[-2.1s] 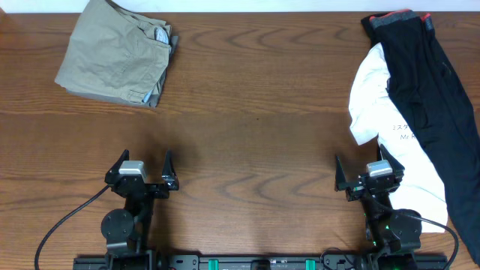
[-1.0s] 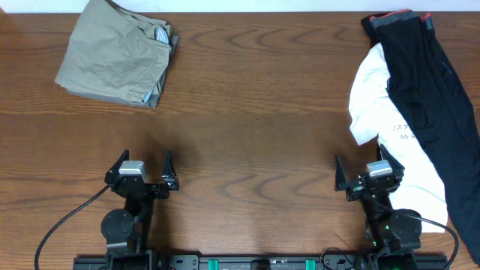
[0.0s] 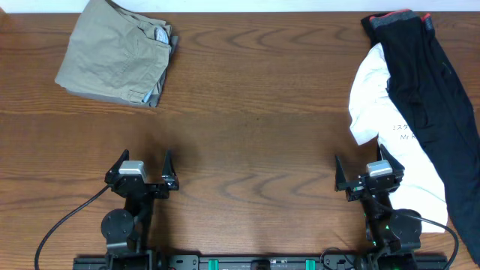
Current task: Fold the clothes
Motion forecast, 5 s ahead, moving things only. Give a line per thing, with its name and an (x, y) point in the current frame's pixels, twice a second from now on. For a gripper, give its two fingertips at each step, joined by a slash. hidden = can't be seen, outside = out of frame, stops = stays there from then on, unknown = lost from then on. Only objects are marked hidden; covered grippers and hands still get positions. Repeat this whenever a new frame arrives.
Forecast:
robot's left gripper: (129, 151)/(168, 151) (129, 151)/(168, 151) (128, 151)/(167, 151) (127, 151)/(167, 151) (127, 151)/(167, 151) (129, 148)/(168, 148) (129, 102)/(169, 102) (161, 63)/(199, 69) (182, 78)/(216, 83) (191, 78)/(225, 84) (195, 75)/(229, 84)
robot's right gripper: (337, 155)/(379, 146) (337, 155)/(379, 146) (340, 154)/(382, 146) (341, 154)/(383, 146) (345, 149)/(390, 143) (353, 139)/(401, 133) (351, 81)/(399, 72) (341, 36)/(379, 30) (375, 16)/(416, 14) (390, 41)/(417, 43) (397, 53)/(399, 53)

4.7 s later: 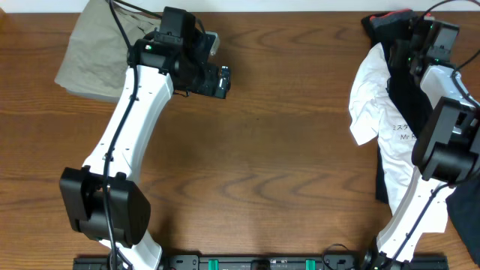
black leggings with red-trimmed waistband: (438, 113) (438, 113) (413, 108) (374, 107) (323, 125) (272, 142) (241, 153) stops
white Mr Robot T-shirt: (409, 116) (409, 116) (409, 116) (409, 116) (409, 116) (409, 116) (409, 116) (409, 116) (409, 116) (417, 116) (427, 115)
plain black garment: (409, 111) (409, 111) (409, 111) (409, 111) (409, 111) (409, 111) (409, 111) (409, 111) (409, 111) (416, 110) (424, 108)
robot's left gripper: (195, 78)/(228, 86) (195, 72)/(229, 81) (194, 67)/(228, 75) (140, 69)/(181, 69) (95, 94)/(138, 85) (73, 104)/(116, 90) (73, 105)/(116, 91) (92, 101)/(131, 89) (117, 90)/(155, 83) (133, 92)/(170, 88) (138, 104)/(174, 99)
robot's right gripper: (394, 47)/(411, 49) (398, 53)/(398, 53) (402, 21)/(402, 21) (297, 48)/(297, 48) (218, 94)/(218, 94) (167, 120)/(170, 116) (233, 95)/(256, 80) (330, 83)/(345, 82) (363, 93)/(376, 96) (381, 91)/(393, 95) (399, 85)/(417, 94)

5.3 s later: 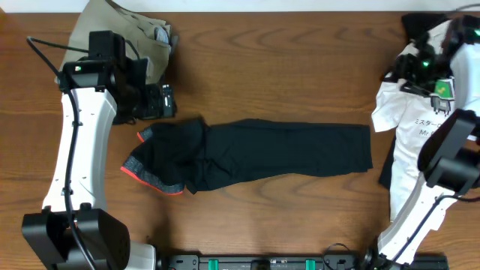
robot's left gripper: (139, 115)/(176, 111) (148, 157)/(179, 150) (138, 163)/(157, 152) (143, 166)/(157, 158) (151, 163)/(152, 163) (145, 154)/(146, 154) stops
robot's right gripper: (378, 78)/(397, 87) (342, 80)/(363, 82) (328, 85)/(349, 85) (326, 94)/(347, 95) (330, 100)/(346, 101) (344, 122)/(357, 123) (344, 120)/(358, 122) (348, 125)/(361, 127) (349, 120)/(364, 123) (348, 126)/(362, 129) (354, 131)/(363, 134)

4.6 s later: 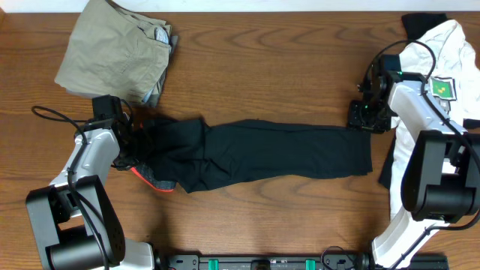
black leggings with red-trimmed waistband: (243, 152) (246, 146) (249, 140) (256, 132) (261, 131) (261, 131) (261, 131) (261, 131) (253, 119) (243, 95) (247, 74)
robot's left gripper: (145, 154)/(146, 154) (145, 154)/(146, 154) (143, 151)/(144, 151) (111, 111)/(117, 108) (112, 113)/(119, 110) (127, 114)/(138, 110) (118, 126)/(140, 118) (132, 127)/(134, 126) (118, 104)/(118, 103) (81, 37)/(82, 37) outside
robot's right gripper: (349, 127)/(363, 130) (355, 131)/(361, 133) (357, 128)/(357, 128) (392, 63)/(392, 63) (400, 68)/(400, 68) (400, 70)/(400, 70) (399, 71)/(399, 71) (399, 71)/(399, 71) (401, 64)/(401, 64) (436, 19)/(436, 19) (463, 11)/(463, 11)

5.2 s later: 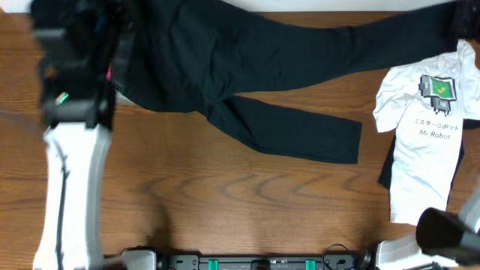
black leggings with red-trimmed waistband: (251, 66) (266, 46) (267, 57) (257, 78) (245, 107) (253, 101) (259, 89) (259, 91) stops
robot's left gripper: outside outside outside (101, 30)/(102, 30) (74, 53)/(76, 53) (138, 14)/(139, 13) (167, 12)/(168, 12) (176, 7)/(176, 6) (180, 8)/(181, 8) (152, 21)/(186, 16) (112, 69)/(157, 62)
robot's right gripper: outside outside (434, 5)/(434, 5) outside outside (464, 26)/(464, 26) (430, 17)/(430, 17) (417, 14)/(417, 14) (416, 17)/(417, 17) (406, 22)/(435, 32) (398, 46)/(426, 57)

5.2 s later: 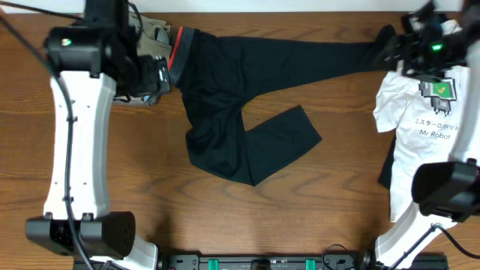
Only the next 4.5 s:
black leggings with red-trimmed waistband: (259, 94) (259, 94) (259, 94) (259, 94) (263, 92) (270, 89) (275, 84) (277, 83) (279, 89) (279, 90)
robot's left gripper: (120, 93)/(163, 87) (127, 92)/(168, 87) (126, 92)/(167, 86) (126, 91)/(167, 86) (126, 91)/(167, 86) (126, 90)/(167, 85) (126, 89)/(167, 84) (126, 87)/(167, 82) stops
robot's right gripper: (367, 67)/(395, 75) (312, 118)/(334, 116) (306, 140)/(319, 138) (311, 141)/(318, 141) (338, 143)/(338, 143) (382, 148)/(382, 148) (400, 98)/(400, 98) (398, 120)/(398, 120) (413, 131)/(413, 131) (388, 110)/(397, 122)

